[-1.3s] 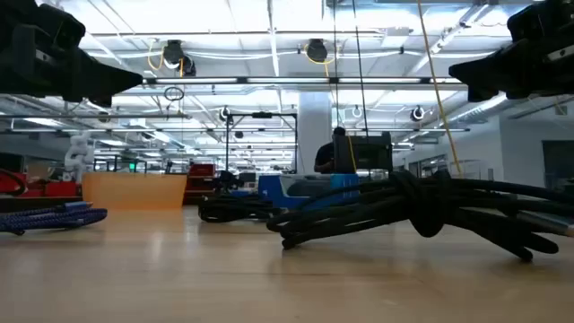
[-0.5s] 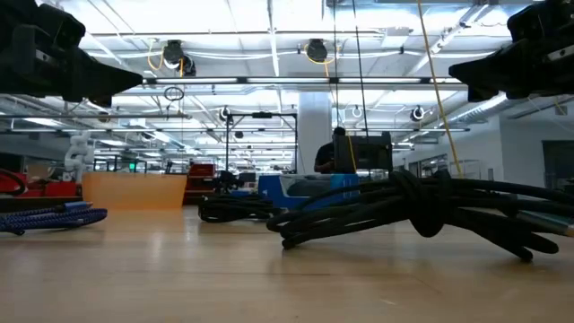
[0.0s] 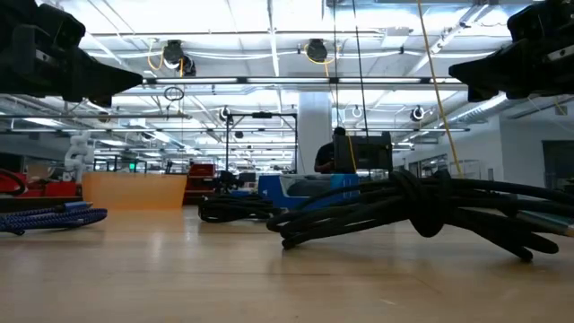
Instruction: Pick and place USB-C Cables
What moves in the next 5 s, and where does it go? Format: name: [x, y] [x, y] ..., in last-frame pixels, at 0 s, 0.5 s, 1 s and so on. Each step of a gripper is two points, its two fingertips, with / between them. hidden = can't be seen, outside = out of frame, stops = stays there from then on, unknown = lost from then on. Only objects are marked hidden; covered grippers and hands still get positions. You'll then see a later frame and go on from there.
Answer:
robot's right gripper: [448, 78]/[448, 78] [448, 78]/[448, 78] [448, 78]/[448, 78] [448, 78]/[448, 78] [448, 77]/[448, 77] [451, 33]/[451, 33] outside outside outside outside outside

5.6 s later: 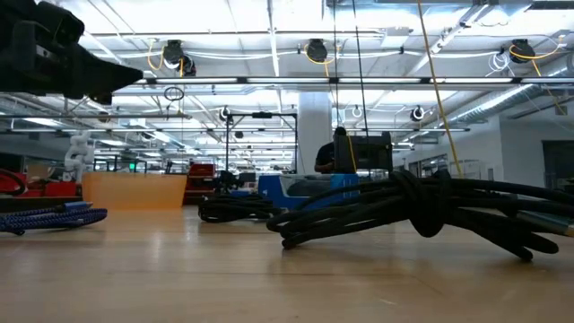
robot's left gripper: [142, 72]/[142, 72] outside outside outside outside outside outside outside outside outside outside

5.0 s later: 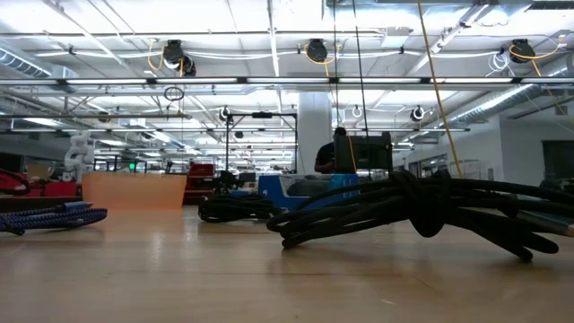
robot's left gripper: outside outside outside outside outside outside [31, 19]/[41, 16] [14, 56]/[33, 54] [15, 52]/[42, 43] outside/[16, 159] outside

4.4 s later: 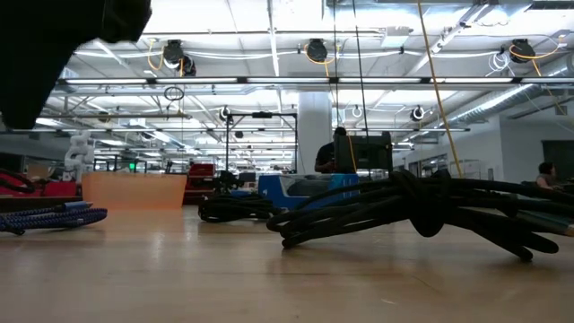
blue braided USB-C cable bundle: [43, 219] [46, 219] [49, 219] [52, 219] [54, 219] [56, 162] [65, 80] [72, 36] hidden hidden [165, 22]
robot's left gripper: outside/[21, 133] outside/[0, 231] outside outside outside [25, 181]/[26, 182] [55, 74]/[56, 73] [77, 2]/[78, 1] outside outside [167, 31]/[168, 31]

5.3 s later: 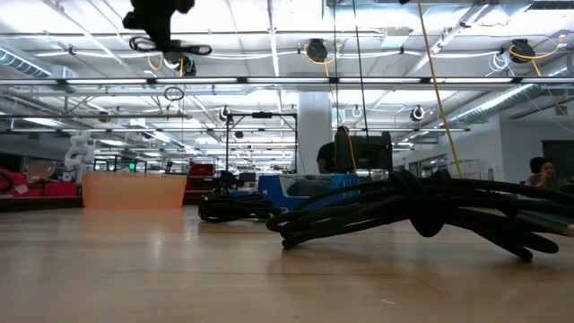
blue braided USB-C cable bundle: [169, 47] [163, 55] [157, 63] [155, 67] [154, 68] [151, 71] [130, 111] [131, 144] [128, 164] [128, 174] [128, 182]
robot's left gripper: [168, 55]/[168, 54] [161, 67]/[162, 67] [153, 72]/[154, 72] [151, 73]/[152, 73] [151, 73]/[152, 73] [149, 78]/[149, 77] [121, 116]/[122, 116] [132, 149]/[133, 149] [127, 170]/[127, 171] [126, 173]/[127, 174] [127, 181]/[127, 182]

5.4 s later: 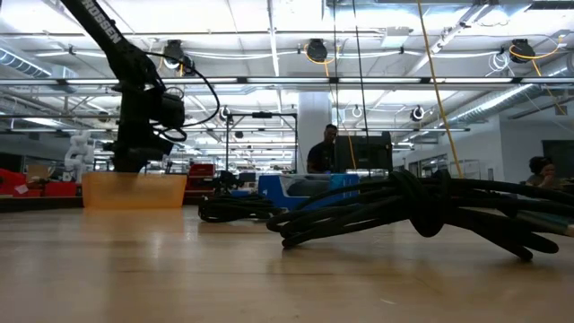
robot's left gripper: [127, 192]/[127, 192] [127, 192]/[129, 193] [124, 176]/[129, 177] [121, 144]/[125, 145] [128, 95]/[132, 94] [122, 65]/[126, 64] [127, 51]/[129, 47] outside outside outside outside

